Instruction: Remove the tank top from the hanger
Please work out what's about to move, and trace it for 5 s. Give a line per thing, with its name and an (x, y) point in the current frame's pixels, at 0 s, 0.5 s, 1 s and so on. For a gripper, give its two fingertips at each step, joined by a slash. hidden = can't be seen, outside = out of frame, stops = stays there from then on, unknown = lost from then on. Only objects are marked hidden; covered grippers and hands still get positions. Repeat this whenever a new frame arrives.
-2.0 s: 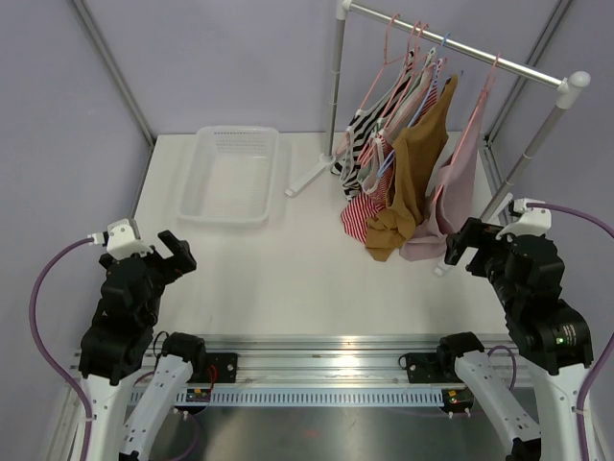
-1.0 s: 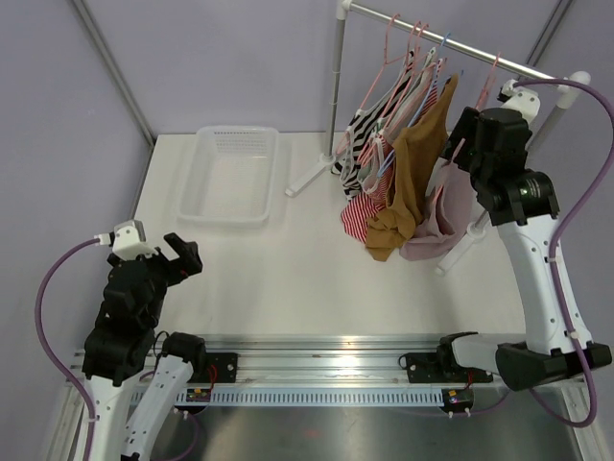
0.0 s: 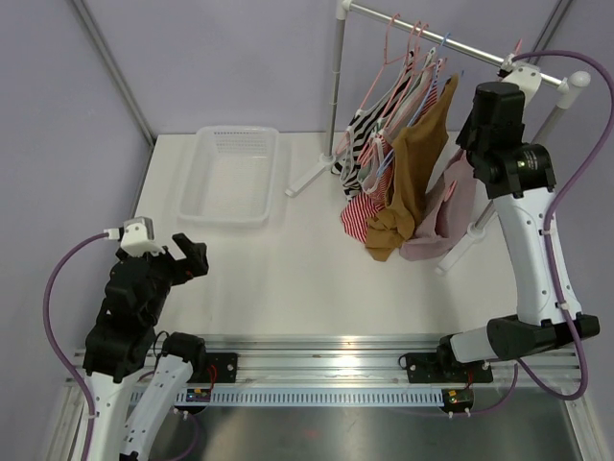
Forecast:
mauve tank top: (449, 197) (456, 196) (442, 249) (423, 275) (406, 266) (389, 260) (390, 282) (381, 289) (360, 283) (353, 283) (353, 283)
pink hanger: (483, 123) (490, 153) (467, 217) (436, 247) (426, 243) (414, 239) (400, 211) (436, 181) (503, 155) (487, 150) (492, 122)
robot's left gripper: (168, 252)/(204, 244) (188, 213)/(223, 211) (308, 184)/(340, 204) (372, 186)/(396, 206) (372, 189)/(373, 190) (313, 177)/(314, 178) (309, 193)/(310, 193) (349, 253)/(350, 253) (273, 227)/(281, 228) (255, 232)/(289, 236) (275, 245)/(308, 260)
robot's right gripper: (478, 130)/(478, 130) (488, 160)/(488, 160) (460, 230)/(460, 230) (437, 262)/(437, 262) (434, 263)/(434, 263) (425, 262)/(425, 262) (420, 256)/(420, 256) (410, 183)/(410, 183) (499, 194)/(499, 194) (471, 152)/(471, 152) (487, 130)/(487, 130)

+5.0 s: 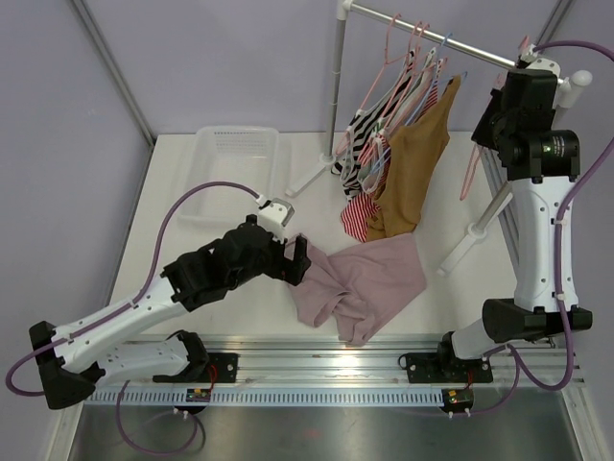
mauve tank top: (353, 283) (353, 283) (353, 283) (354, 282) (349, 279) (307, 249) (239, 159) (232, 171) (235, 186) stops
pink hanger: (492, 120) (485, 130) (489, 130) (487, 130) (483, 129) (478, 124) (484, 122) stops
robot's left gripper: (277, 246)/(309, 261) (296, 251)/(326, 269) (328, 270)/(355, 292) (346, 293)/(366, 311) (347, 295)/(348, 296) (297, 223)/(300, 224) (223, 123)/(226, 123) (220, 138)/(224, 137) (204, 136)/(235, 126) (225, 190)/(260, 188) (219, 218)/(255, 222)
robot's right gripper: (486, 131)/(486, 131) (476, 143)/(478, 144) (473, 146)/(515, 160) (469, 189)/(512, 196) (474, 203)/(519, 208) (474, 204)/(518, 208) (463, 205)/(504, 208) (448, 204)/(485, 203) (433, 164)/(463, 169) (425, 121)/(447, 135) (401, 99)/(421, 108)

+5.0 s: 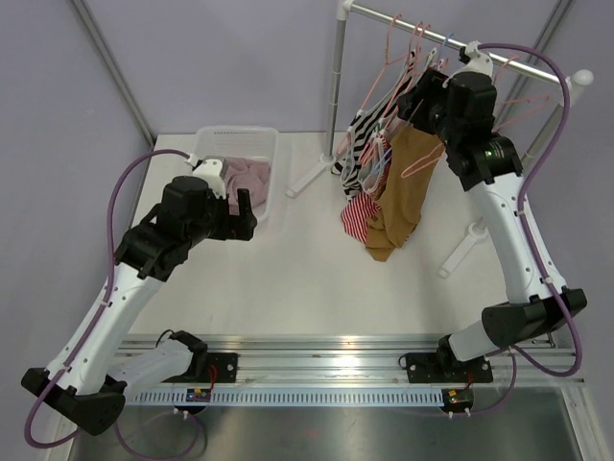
brown tank top: (410, 178) (409, 179) (410, 183) (414, 186) (428, 204) (417, 241) (390, 254) (382, 252) (365, 248) (372, 288) (356, 288)
blue hanger: (422, 110) (425, 111) (435, 113) (450, 117) (467, 166) (439, 206) (407, 226) (402, 227) (402, 236) (404, 176) (476, 141)
robot's left gripper: (219, 217)/(255, 220) (218, 230)/(254, 235) (219, 230)/(254, 236) (217, 229)/(253, 234) (222, 200)/(258, 203) (301, 147)/(338, 169) (336, 165)/(357, 177) (334, 170)/(334, 170) (290, 168)/(290, 168) (355, 237)/(355, 237) (322, 227)/(325, 229)
robot's right gripper: (402, 100)/(423, 108) (421, 108)/(428, 110) (435, 108)/(436, 108) (449, 112)/(449, 112) (468, 169)/(469, 169) (432, 206)/(433, 205) (411, 225)/(412, 225) (406, 227)/(407, 227) (415, 249)/(416, 249) (404, 190)/(404, 189) (487, 165)/(487, 165)

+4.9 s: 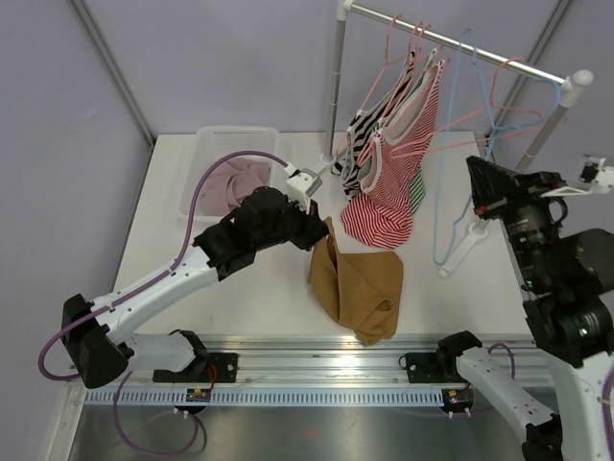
pink hanger: (486, 118) (486, 118) (487, 117) (485, 119) (499, 133) (492, 134) (489, 129) (492, 122) (498, 121) (494, 121) (490, 125)
brown tank top: (356, 288) (353, 291) (352, 292) (352, 292) (352, 292) (352, 292) (352, 292) (352, 292) (356, 293) (358, 289) (300, 241)
blue hanger: (473, 134) (496, 186) (498, 159) (502, 145) (513, 139) (511, 139) (503, 136) (500, 130) (506, 130) (503, 126) (502, 132)
robot's left gripper: (328, 228)/(330, 229) (286, 231)/(318, 242) (262, 230)/(296, 242) (259, 232)/(293, 245) (262, 233)/(295, 246) (262, 233)/(296, 247) (268, 233)/(300, 247) (315, 254)/(344, 272) (336, 284)/(362, 303) (345, 293)/(346, 294) (286, 221)/(287, 221)
robot's right gripper: (472, 156)/(472, 156) (509, 204)/(509, 204) (483, 155)/(483, 156) (502, 141)/(502, 142) (510, 143)/(511, 143) (512, 129)/(513, 129) (501, 142)/(505, 144) (496, 138)/(538, 156) (458, 186)/(498, 187) (454, 193)/(493, 191) (457, 193)/(498, 190)

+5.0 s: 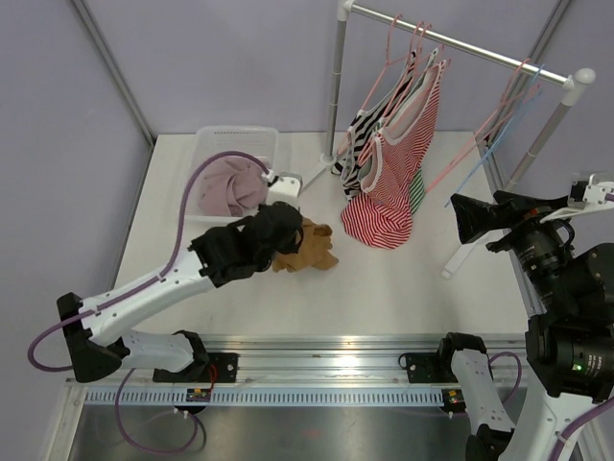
brown tank top: (303, 246) (237, 155) (235, 172) stops
red and white striped tank top: (391, 175) (391, 175) (391, 175) (391, 175) (391, 175) (391, 179) (393, 183) (398, 191) (396, 216) (386, 240) (386, 249)
pink hanger: (404, 101) (404, 101) (404, 101) (404, 101) (404, 101) (412, 102) (422, 101) (443, 111) (447, 170) (425, 207) (419, 215)
robot's left gripper: (291, 227)/(291, 227) (225, 128)/(225, 127) (197, 125)/(230, 115) (198, 138)/(234, 129) (207, 200)/(243, 199) (224, 216)/(258, 218) (223, 216)/(257, 219) (225, 213)/(259, 215) (268, 158)/(304, 169) (336, 151)/(367, 173) (361, 162)/(364, 164)
robot's right gripper: (457, 193)/(497, 190) (457, 189)/(498, 184) (446, 176)/(481, 166) (420, 120)/(439, 127) (397, 96)/(419, 104) (404, 98)/(414, 101) (421, 99)/(421, 99) (446, 99)/(446, 99) (444, 170)/(444, 170) (417, 214)/(417, 214) (418, 222)/(418, 222)

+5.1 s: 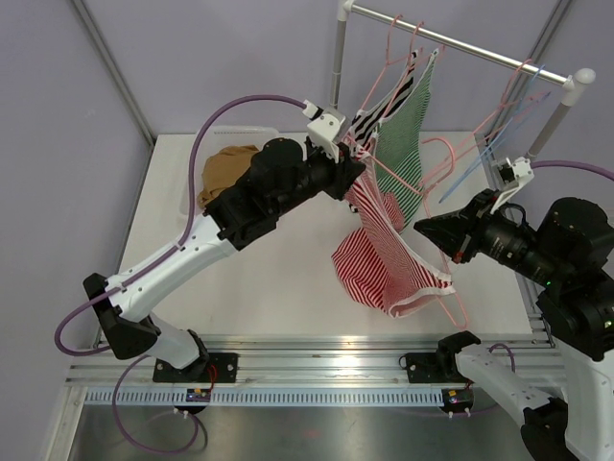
blue hanger: (502, 132) (501, 130) (501, 130) (501, 130) (501, 130) (501, 131) (501, 134) (508, 137) stops
red and white striped tank top: (386, 250) (369, 238) (370, 257) (360, 276) (350, 281) (350, 281) (350, 281) (350, 281) (350, 282) (348, 283) (341, 273)
pink hanger: (418, 216) (410, 230) (396, 202) (444, 144) (464, 142) (469, 120) (466, 126) (472, 127) (475, 122) (477, 119) (473, 117)
robot's left gripper: (360, 162)/(364, 164) (308, 151)/(308, 151) (330, 182)/(330, 182) (341, 230)/(341, 230) (307, 226)/(330, 240) (261, 225)/(293, 241) (272, 233)/(303, 248) (319, 257)/(347, 277) (335, 279)/(360, 299) (350, 293)/(350, 293) (314, 247)/(314, 248)
robot's right gripper: (417, 221)/(417, 221) (414, 242)/(414, 242) (401, 229)/(401, 229) (439, 165)/(439, 165) (459, 135)/(459, 135) (463, 111)/(463, 111) (459, 127)/(459, 127) (447, 125)/(477, 139) (464, 161)/(504, 166) (439, 186)/(476, 183) (435, 192)/(471, 188)

